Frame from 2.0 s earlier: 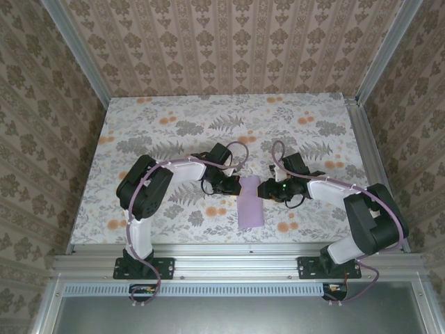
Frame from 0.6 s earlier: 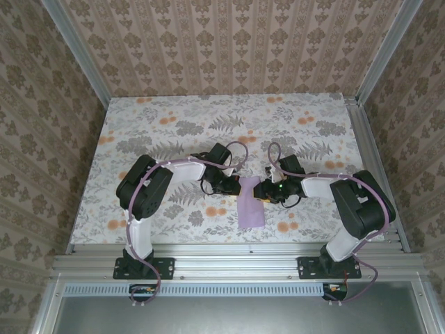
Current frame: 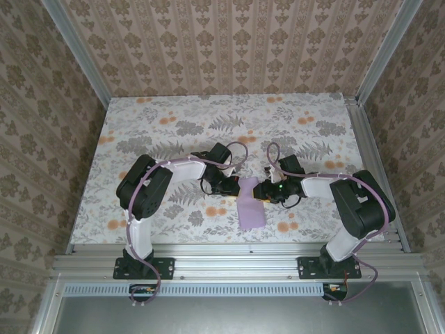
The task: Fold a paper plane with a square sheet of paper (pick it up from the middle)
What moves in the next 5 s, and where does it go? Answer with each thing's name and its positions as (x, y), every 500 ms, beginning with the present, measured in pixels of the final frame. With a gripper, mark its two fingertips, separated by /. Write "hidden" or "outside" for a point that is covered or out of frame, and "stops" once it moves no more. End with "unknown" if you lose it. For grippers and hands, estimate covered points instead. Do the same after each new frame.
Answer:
robot's left gripper: (237, 196)/(237, 196) (235, 195)/(236, 196) (229, 190)/(235, 190) (239, 189)/(241, 190) (237, 200)/(238, 200) stops
robot's right gripper: (252, 197)/(257, 199) (251, 198)/(257, 199) (251, 198)/(256, 200) (251, 199)/(256, 200) (249, 199)/(255, 200) (250, 197)/(254, 198) (252, 194)/(254, 195) (252, 192)/(253, 192) (249, 187)/(250, 187) (251, 182)/(251, 182) (249, 180)/(249, 181)

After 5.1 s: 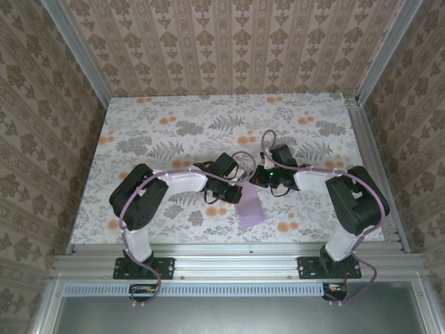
robot's right gripper: (248, 180)/(249, 180) (246, 184)/(246, 185) (245, 181)/(245, 182) (251, 172)/(251, 172) (243, 172)/(243, 172) (242, 173)/(243, 173) (249, 168)/(249, 168) (248, 189)/(248, 189) (251, 202)/(251, 202) (255, 209)/(255, 210) (247, 208)/(248, 208)

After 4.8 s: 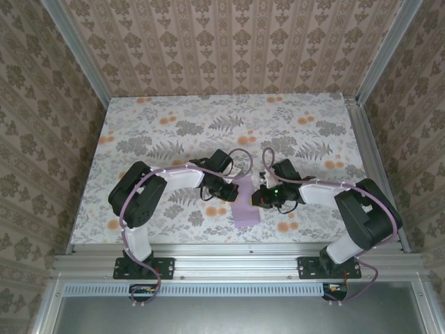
purple folded paper: (244, 202) (244, 202) (244, 202) (244, 202) (243, 201) (238, 199) (236, 195) (236, 195) (236, 195) (235, 193) (234, 190)
robot's left gripper: (233, 199)/(233, 199) (233, 199)/(233, 199) (233, 199)/(233, 199) (233, 199)/(233, 199) (233, 199)/(233, 199) (229, 197)/(229, 197) (228, 190)/(228, 190) (228, 185)/(231, 186) (229, 200)/(231, 201) (229, 203)/(230, 204) (226, 196)/(230, 197)
robot's right gripper: (250, 204)/(250, 204) (250, 213)/(251, 213) (258, 229)/(258, 229) (250, 212)/(250, 212) (250, 216)/(250, 216) (256, 222)/(258, 222) (253, 214)/(258, 216) (245, 207)/(251, 209) (242, 204)/(248, 207) (237, 198)/(242, 201) (238, 198)/(238, 198)

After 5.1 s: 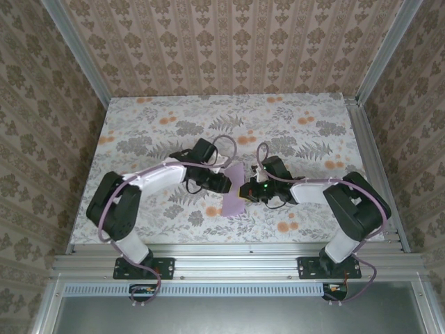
purple folded paper: (234, 190) (234, 178) (234, 168) (233, 167) (233, 167) (233, 166) (233, 168) (231, 175) (231, 181) (234, 185) (236, 186)
robot's left gripper: (223, 188)/(229, 190) (210, 180)/(221, 180) (214, 183)/(222, 179) (216, 180)/(223, 175) (215, 183)/(222, 178) (217, 184)/(222, 181) (219, 181)/(220, 180) (218, 184)/(218, 184) (216, 196)/(216, 196) (222, 198)/(222, 198) (222, 196)/(222, 196)
robot's right gripper: (237, 195)/(238, 195) (237, 179)/(237, 180) (237, 172)/(237, 172) (237, 171)/(237, 171) (237, 169)/(237, 169) (237, 169)/(237, 170) (237, 171)/(237, 171) (236, 172)/(237, 174) (233, 175)/(235, 176) (234, 183)/(235, 184) (236, 184)/(242, 187)

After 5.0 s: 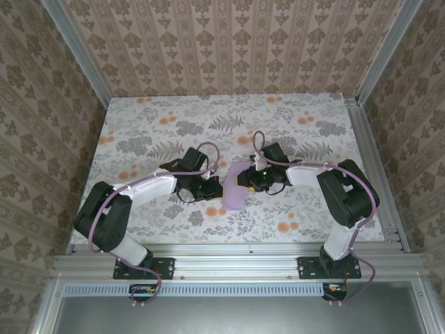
robot's left gripper: (222, 196)/(222, 196) (224, 200)/(224, 199) (226, 198)/(226, 198) (227, 199)/(227, 199) (230, 201)/(230, 201) (237, 197)/(237, 197) (240, 197)/(240, 197) (244, 196)/(244, 196) stops
robot's right gripper: (236, 184)/(242, 187) (250, 186)/(258, 188) (253, 187)/(261, 191) (250, 188)/(255, 190) stops

